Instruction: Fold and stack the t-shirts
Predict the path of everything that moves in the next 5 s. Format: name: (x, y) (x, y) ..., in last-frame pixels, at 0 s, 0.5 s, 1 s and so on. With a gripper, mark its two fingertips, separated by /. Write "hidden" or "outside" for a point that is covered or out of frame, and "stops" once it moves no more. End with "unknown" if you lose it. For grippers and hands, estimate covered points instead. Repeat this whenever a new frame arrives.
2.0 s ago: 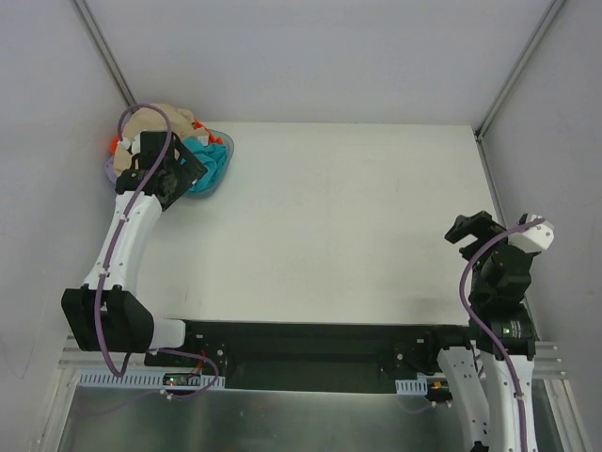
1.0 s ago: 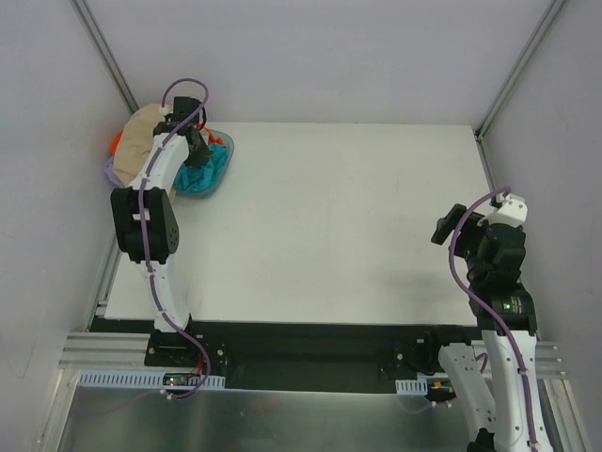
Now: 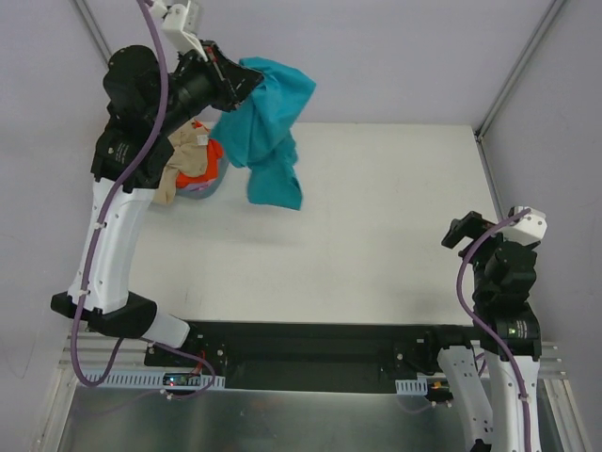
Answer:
teal t-shirt: (264, 127) (339, 202) (339, 239) (339, 247) (342, 239) (352, 221) (373, 219) (386, 235) (386, 235) (384, 233) (373, 214)
robot's left gripper: (258, 70)/(259, 70) (281, 177)/(309, 179) (242, 237)/(274, 231) (260, 261)/(289, 258) (251, 259)/(280, 256) (244, 248)/(273, 245) (254, 254)/(283, 249) (288, 240)/(306, 238) (305, 237)/(309, 237) (308, 235)/(309, 235) (245, 170)/(246, 170)
robot's right gripper: (456, 220)/(492, 235) (457, 223)/(492, 240) (409, 240)/(438, 253) (357, 295)/(386, 292) (361, 283)/(361, 283) (357, 169)/(357, 169) (433, 180)/(433, 180) (453, 194)/(453, 194) (452, 196)/(452, 196) (454, 198)/(454, 198) (473, 181)/(473, 181)

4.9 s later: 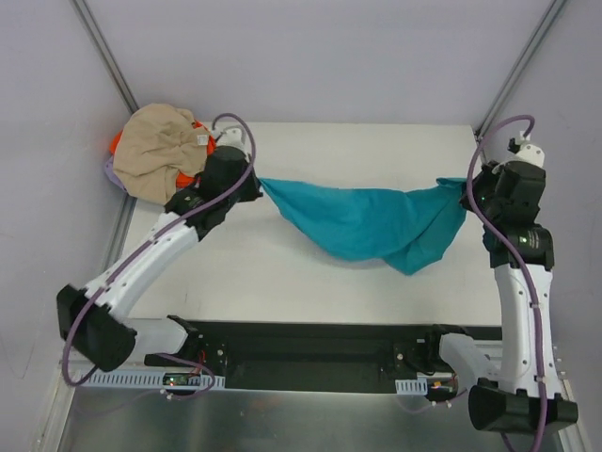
teal t-shirt: (376, 219) (350, 190) (350, 246) (370, 256) (372, 256) (372, 256) (372, 255) (366, 239) (349, 214) (346, 211) (345, 210)
robot's left gripper: (257, 182)/(258, 182) (133, 147)/(134, 147) (140, 150)/(142, 150) (200, 232)/(233, 221) (213, 234)/(244, 222) (239, 227)/(262, 216) (246, 221)/(252, 218) (244, 230)/(245, 230) (233, 259)/(234, 258) stops
robot's right gripper: (467, 186)/(467, 186) (521, 167)/(522, 167) (515, 165)/(516, 165) (416, 194)/(447, 200) (393, 242)/(423, 253) (393, 267)/(422, 281) (392, 263)/(421, 277) (389, 242)/(418, 253) (367, 199)/(395, 207) (397, 270)/(427, 285) (391, 284)/(406, 293)

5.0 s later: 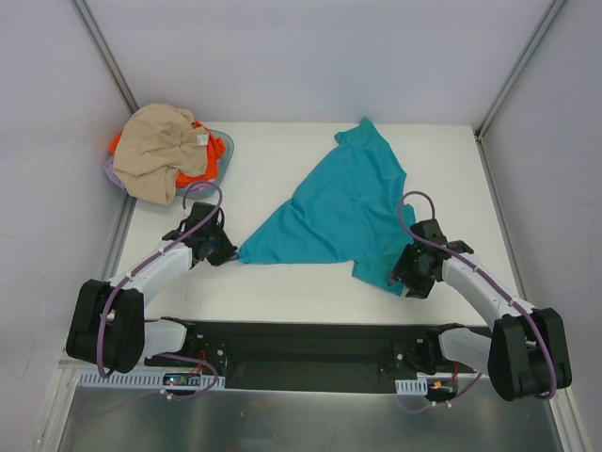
teal t-shirt: (345, 210) (345, 210) (346, 210) (336, 202) (375, 211) (336, 267) (325, 255) (333, 251) (334, 253) (334, 260) (334, 265)
robot's left gripper: (236, 256)/(237, 255) (236, 256)/(237, 255) (236, 256)/(237, 255) (228, 201)/(229, 200) (161, 160)/(161, 160) (143, 161)/(144, 161) (233, 155)/(234, 155) (253, 174)/(253, 174) (250, 184)/(251, 184) (244, 200)/(245, 200) (240, 217)/(241, 216)
robot's right gripper: (391, 284)/(406, 293) (391, 287)/(402, 294) (399, 286)/(399, 286) (440, 186)/(440, 186) (545, 170)/(545, 170) (568, 193)/(568, 193) (439, 147)/(439, 147) (399, 173)/(399, 173) (403, 181)/(403, 181) (408, 201)/(408, 201) (413, 218)/(413, 218)

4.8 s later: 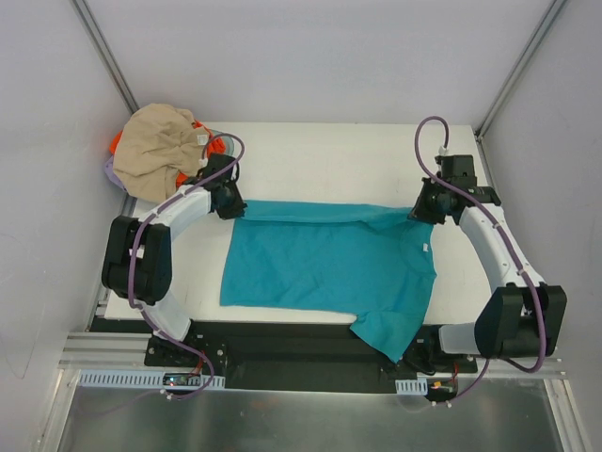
robot's left gripper: (242, 214)/(242, 213) (241, 221)/(242, 221) (225, 238)/(250, 227) (232, 227)/(261, 215) (229, 242)/(258, 231) (229, 244)/(258, 232) (230, 245)/(258, 232) (229, 245)/(258, 233) (229, 248)/(257, 236) (238, 235)/(266, 223) (247, 227)/(274, 216)
robot's right gripper: (410, 216)/(410, 216) (413, 227)/(414, 227) (405, 258)/(430, 268) (369, 243)/(399, 245) (352, 258)/(371, 256) (361, 255)/(377, 252) (370, 255)/(373, 254) (371, 255)/(371, 255) (354, 259)/(374, 258) (377, 234)/(405, 242) (381, 226)/(406, 239)

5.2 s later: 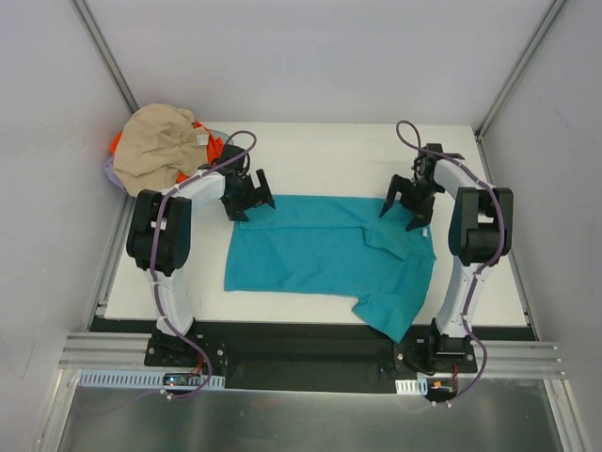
teal t-shirt: (336, 252) (339, 235) (337, 232) (337, 231) (337, 231) (336, 231) (334, 233) (334, 233) (334, 233) (329, 238) (329, 227)
robot's left gripper: (247, 219)/(273, 207) (249, 203)/(275, 191) (222, 238)/(250, 224) (222, 272)/(235, 263) (233, 269)/(238, 264) (237, 267)/(238, 267) (233, 269)/(233, 268) (232, 269)/(233, 269) (232, 270)/(233, 269) (230, 276)/(231, 276) (235, 246)/(235, 246)
robot's right gripper: (382, 216)/(407, 229) (383, 194)/(408, 204) (402, 216)/(429, 229) (406, 248)/(434, 263) (405, 251)/(433, 267) (406, 261)/(435, 276) (386, 298)/(413, 305) (386, 306)/(400, 309) (395, 307)/(395, 307) (402, 295)/(402, 295) (405, 236)/(405, 236)

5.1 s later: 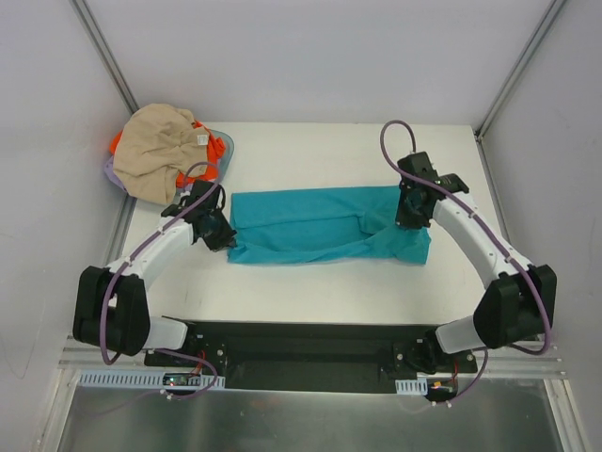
teal t-shirt: (329, 225) (330, 221) (330, 220) (329, 220) (326, 215) (323, 210) (322, 209) (321, 207) (322, 210) (328, 216) (333, 220)
robot's left gripper: (234, 244)/(235, 244) (233, 232)/(234, 231) (221, 233)/(238, 222) (226, 224)/(253, 207) (238, 233)/(265, 219) (239, 230)/(267, 217) (246, 231)/(273, 219) (243, 241)/(271, 229) (242, 247)/(269, 234) (247, 264)/(275, 252) (267, 288)/(295, 278)
robot's right gripper: (406, 227)/(406, 227) (399, 200)/(399, 200) (387, 197)/(407, 200) (369, 208)/(397, 217) (335, 204)/(361, 212) (344, 207)/(372, 212) (337, 185)/(363, 191) (328, 182)/(353, 187) (327, 182)/(351, 188) (358, 191)/(382, 201) (364, 182)/(388, 192)

